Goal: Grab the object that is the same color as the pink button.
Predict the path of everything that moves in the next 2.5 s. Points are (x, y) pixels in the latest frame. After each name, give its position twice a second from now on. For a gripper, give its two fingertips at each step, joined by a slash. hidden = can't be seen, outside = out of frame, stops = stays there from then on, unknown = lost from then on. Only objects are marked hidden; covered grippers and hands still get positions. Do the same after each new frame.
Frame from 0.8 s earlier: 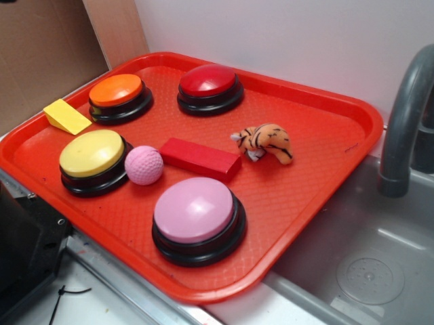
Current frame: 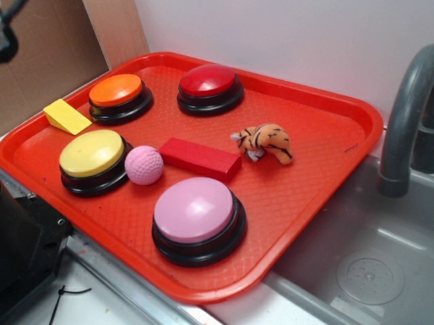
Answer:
pink dimpled ball: (144, 165) (144, 165) (144, 165) (144, 166) (145, 173) (143, 149)
robot's right gripper: outside/(15, 48) (78, 86)/(61, 125) (127, 116)/(109, 161) (163, 152)/(145, 195) (163, 166)/(150, 199) (155, 135)/(154, 159)

